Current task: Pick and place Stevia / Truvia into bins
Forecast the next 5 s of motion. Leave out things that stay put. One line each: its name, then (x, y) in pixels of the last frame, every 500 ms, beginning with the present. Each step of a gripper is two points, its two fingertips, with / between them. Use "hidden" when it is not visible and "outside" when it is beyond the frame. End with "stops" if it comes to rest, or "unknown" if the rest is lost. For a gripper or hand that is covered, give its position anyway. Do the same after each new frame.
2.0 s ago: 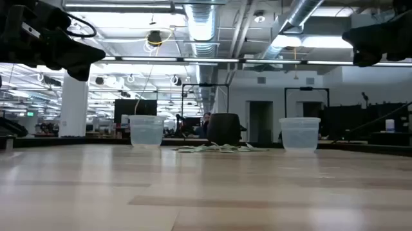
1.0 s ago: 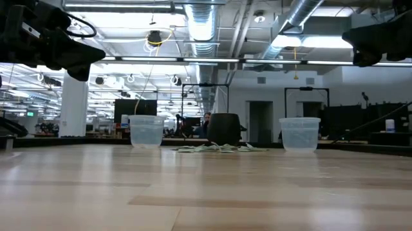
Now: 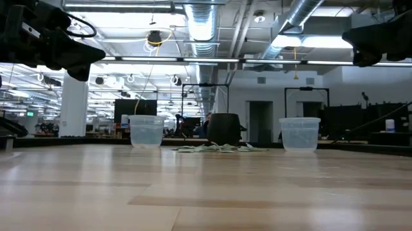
robot's right gripper: (348, 35)/(343, 37) (348, 35)/(343, 37) (348, 35)/(343, 37) (348, 35)/(343, 37) (348, 35)/(343, 37) (348, 35)/(343, 37) (348, 34)/(343, 36) (348, 9)/(343, 14) (343, 11)/(339, 14) (321, 74)/(320, 74) (302, 72)/(301, 72)

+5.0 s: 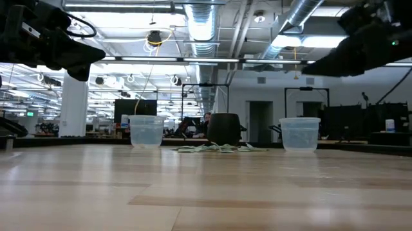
robot's right gripper: (302, 72)/(301, 72) (288, 101)/(288, 102) (271, 135)/(272, 136) (260, 157)/(263, 157) (258, 158)/(260, 157) (244, 157)/(245, 155) (237, 157)/(238, 154) (236, 157)/(239, 152) (226, 154)/(230, 147) (227, 156)/(230, 150) (228, 159)/(230, 154)

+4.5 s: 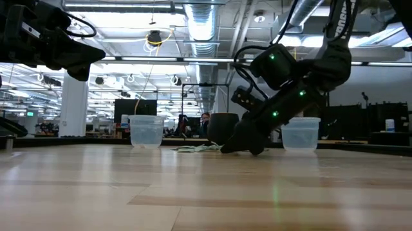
pale sweetener packet: (226, 151) (225, 150) (223, 149) (222, 148) (223, 146) (227, 145) (232, 129) (240, 117) (264, 116) (287, 116) (295, 128)
robot's right gripper: (227, 156)/(230, 150) (228, 159)/(230, 154) (229, 159)/(231, 157) (231, 159)/(232, 159) (232, 160)/(232, 160) (230, 149)/(230, 149) (228, 134)/(228, 134) (242, 112)/(242, 112) (269, 104)/(269, 104) (292, 113)/(292, 113) (292, 114)/(294, 113)

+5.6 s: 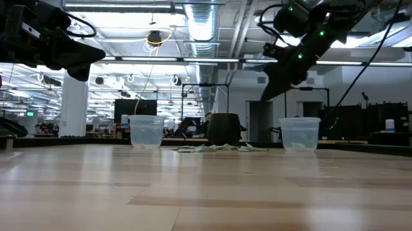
robot's right gripper: (262, 101)/(264, 100) (251, 132)/(253, 129) (253, 138)/(255, 136) (258, 144)/(259, 141) (261, 146)/(261, 143) (260, 146)/(260, 143) (260, 146)/(260, 143) (250, 130)/(251, 127) (272, 120)/(276, 118) (270, 132)/(275, 131) (257, 152)/(266, 149)

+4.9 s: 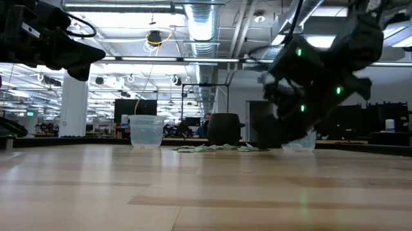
green sweetener packet: (256, 149) hidden hidden hidden (256, 149) (256, 149) (256, 149) (248, 148) (228, 134) (246, 99) (285, 98)
robot's right gripper: (261, 149)/(268, 146) (254, 156)/(266, 149) (253, 155)/(263, 146) (249, 150)/(260, 144) (248, 144)/(260, 140) (246, 148)/(257, 145) (250, 149)/(252, 148) (239, 144)/(239, 144) (226, 134)/(226, 134) (252, 78)/(252, 78) (290, 88)/(290, 88)

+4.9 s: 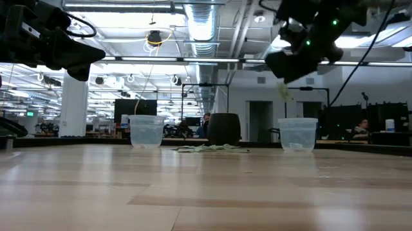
green sweetener packet: (284, 92) (290, 119) (299, 132) (305, 139) stops
pale sweetener packet: (241, 151) (241, 151) (241, 151) (241, 151) (241, 151) (241, 151) (241, 151) (239, 148) (254, 115) (282, 102) (294, 112)
robot's right gripper: (286, 83)/(286, 83) (289, 89)/(291, 88) (270, 89)/(274, 88) (246, 122)/(250, 120) (236, 146)/(240, 141) (236, 153)/(241, 149) (239, 154)/(241, 153) (239, 152)/(239, 152) (248, 115)/(248, 115) (285, 90)/(285, 90) (298, 114)/(298, 114)

